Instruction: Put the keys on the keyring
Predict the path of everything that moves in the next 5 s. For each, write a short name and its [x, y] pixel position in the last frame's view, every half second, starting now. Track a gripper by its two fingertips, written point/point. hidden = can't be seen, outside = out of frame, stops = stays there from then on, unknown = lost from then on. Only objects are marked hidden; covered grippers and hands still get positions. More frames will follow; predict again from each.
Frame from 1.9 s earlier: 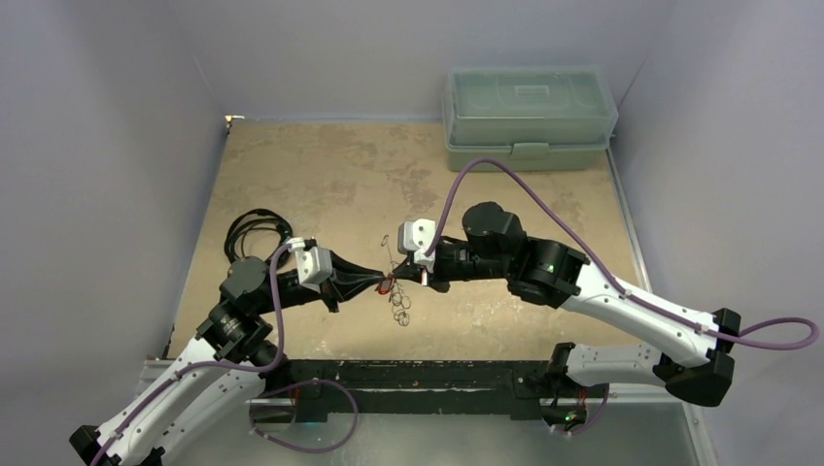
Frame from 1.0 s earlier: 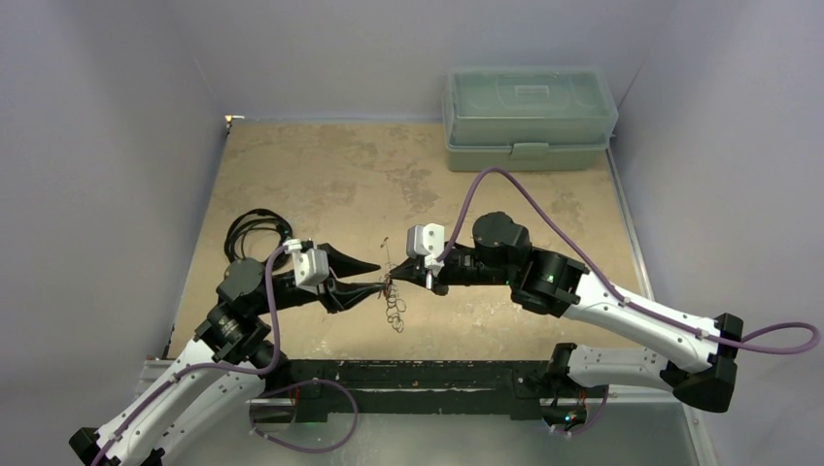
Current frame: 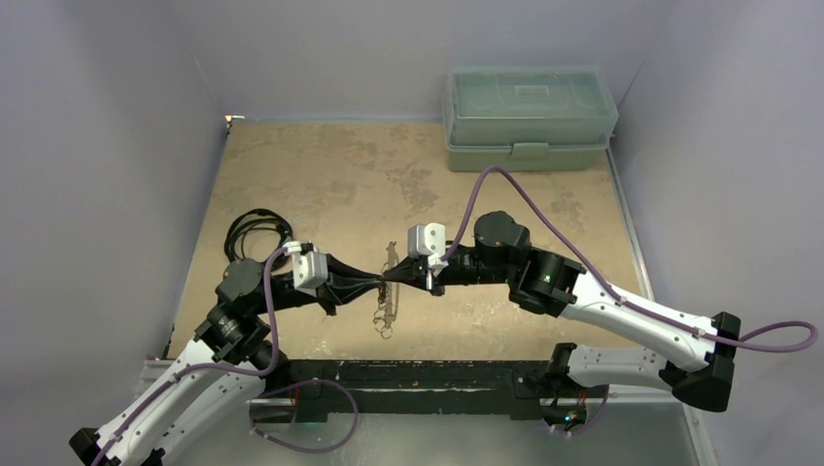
robot's left gripper: [384, 278]/[384, 280] [383, 277]/[383, 280] [384, 276]/[385, 279] [384, 276]/[385, 278] [384, 275]/[385, 277] [377, 262]/[382, 277] [379, 266]/[383, 282] [380, 268]/[384, 282] [384, 272]/[386, 278] stops
robot's right gripper: [383, 276]/[383, 276] [388, 286]/[390, 265] [386, 275]/[386, 259] [385, 276]/[385, 263] [383, 272]/[383, 271] stops

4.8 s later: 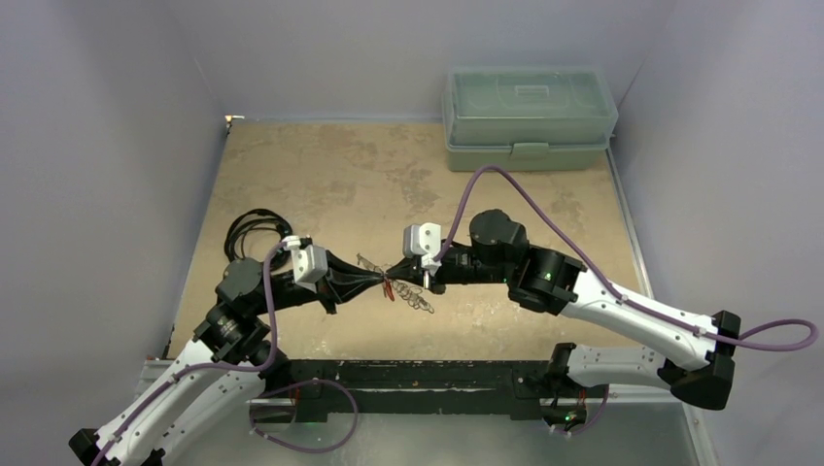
robot's left gripper: [383, 275]/[383, 277] [382, 273]/[382, 275] [381, 271]/[382, 273] [380, 269]/[381, 271] [384, 265]/[386, 270] [379, 257]/[386, 277] [367, 265]/[372, 286] [376, 273]/[378, 285] [381, 275]/[382, 282] stops

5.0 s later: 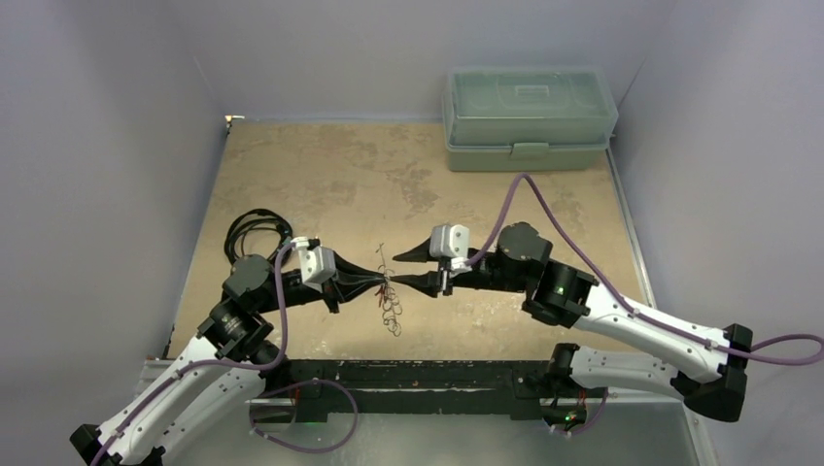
key with red tag: [381, 293] [381, 293] [382, 293] [386, 285] [386, 279] [384, 275] [382, 275] [383, 275] [382, 275] [387, 275] [394, 277]
robot's left gripper: [385, 275]/[385, 277] [386, 276]/[386, 278] [385, 275]/[386, 279] [376, 260]/[382, 282] [381, 269]/[384, 282] [381, 265]/[386, 287] [382, 272]/[383, 274] [383, 274]/[383, 276] [387, 271]/[388, 274] [369, 242]/[387, 285] [333, 221]/[367, 251]
robot's right gripper: [390, 275]/[393, 258] [386, 281]/[386, 276] [386, 279]/[386, 279] [394, 269]/[394, 269] [393, 264]/[393, 264] [391, 258]/[391, 258] [386, 261]/[386, 261] [382, 263]/[382, 263] [391, 262]/[391, 262] [394, 258]/[394, 258] [399, 261]/[399, 261]

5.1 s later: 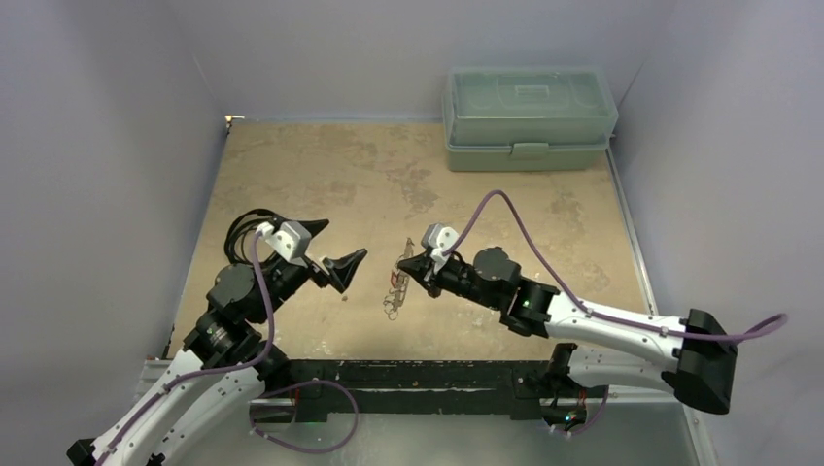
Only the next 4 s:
metal keyring plate with rings: [400, 278] [388, 288] [390, 293] [402, 299] stops
key with red tag: [395, 277] [385, 285] [381, 290] [383, 298] stops
robot's left gripper: [330, 220]/[365, 249] [318, 218]/[357, 240] [317, 218]/[355, 239] [317, 218]/[355, 239] [313, 217]/[353, 235] [298, 217]/[341, 230] [260, 219]/[307, 216] stops
robot's right gripper: [398, 263]/[398, 263] [384, 272]/[384, 272] [373, 270]/[373, 270] [386, 286]/[397, 275] [390, 263]/[421, 241] [443, 217]/[483, 209] [476, 215]/[515, 215] stops

